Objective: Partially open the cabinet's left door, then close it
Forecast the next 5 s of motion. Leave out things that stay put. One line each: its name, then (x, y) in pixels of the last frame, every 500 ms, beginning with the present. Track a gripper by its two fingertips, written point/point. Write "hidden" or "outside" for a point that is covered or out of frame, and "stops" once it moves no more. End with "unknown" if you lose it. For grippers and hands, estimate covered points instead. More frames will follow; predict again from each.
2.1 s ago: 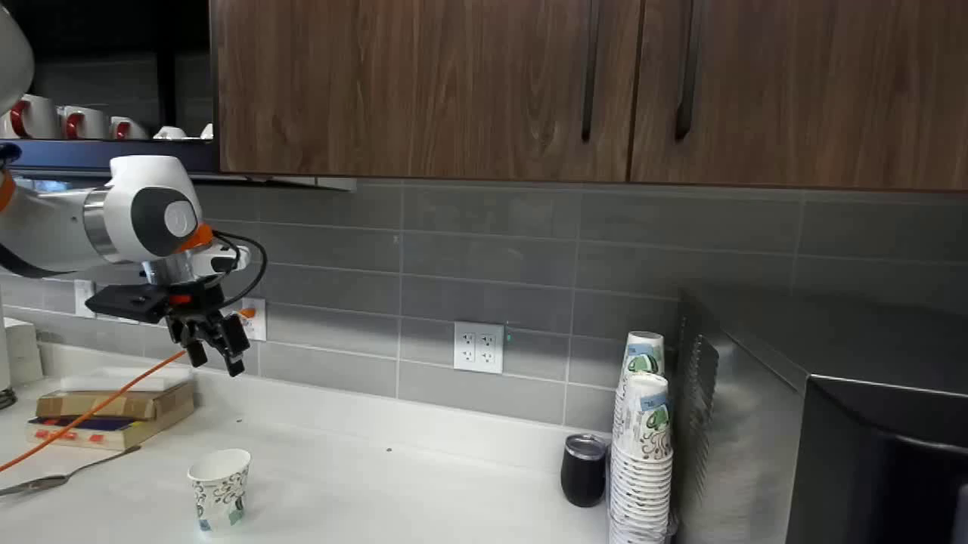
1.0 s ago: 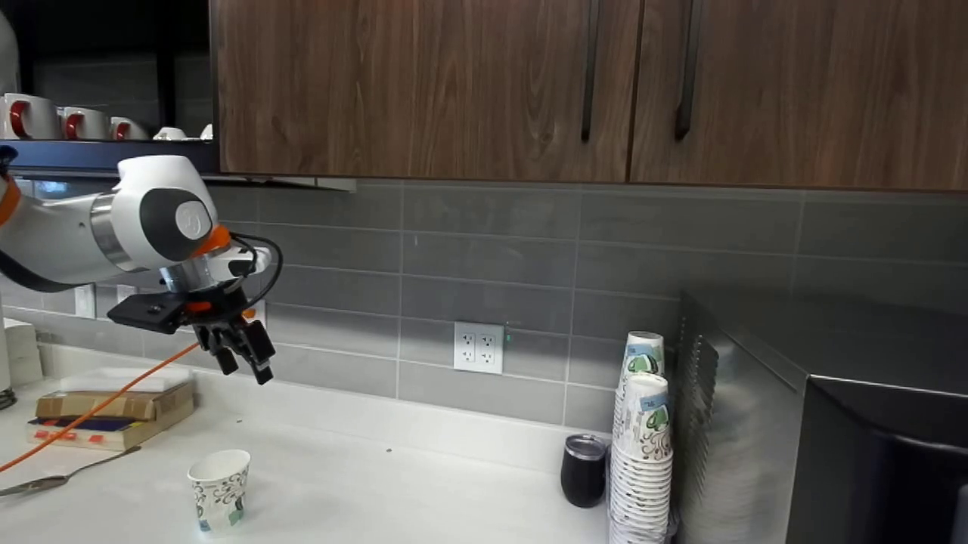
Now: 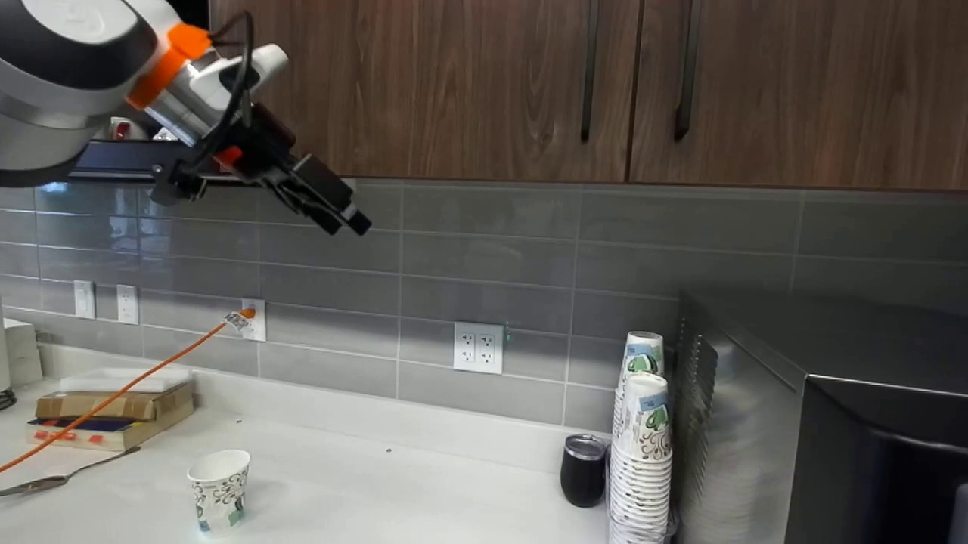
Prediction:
brown wooden cabinet door: (425, 88) (425, 88) (425, 88) (425, 88) (425, 88) (425, 88) (424, 87) (423, 85) (421, 84) (411, 81) (398, 77)
gripper: (368, 231)/(339, 233) (385, 92)/(360, 119) outside/(430, 42) outside/(521, 16) outside/(573, 38) (638, 12)/(592, 48) (652, 16)/(605, 53) (661, 7)/(611, 51) outside/(605, 27) outside outside

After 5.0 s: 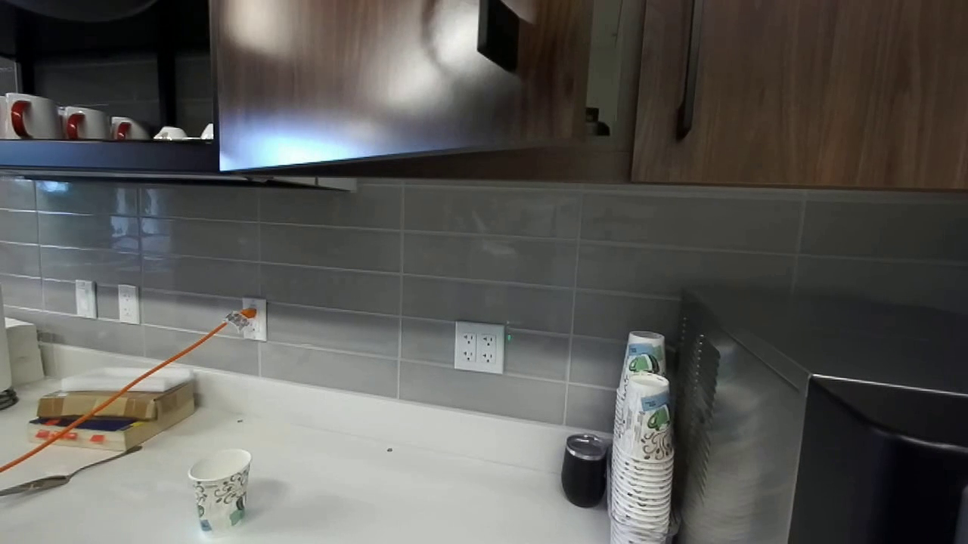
brown wooden cabinet door: (398, 77) (383, 74) (371, 73) (366, 71) (366, 71) (366, 71) (378, 73) (399, 78) (413, 81) (424, 88) (424, 88)
gripper: outside outside outside outside outside outside outside outside/(559, 13) outside/(582, 44) (625, 29)/(555, 62) (609, 44)/(543, 71)

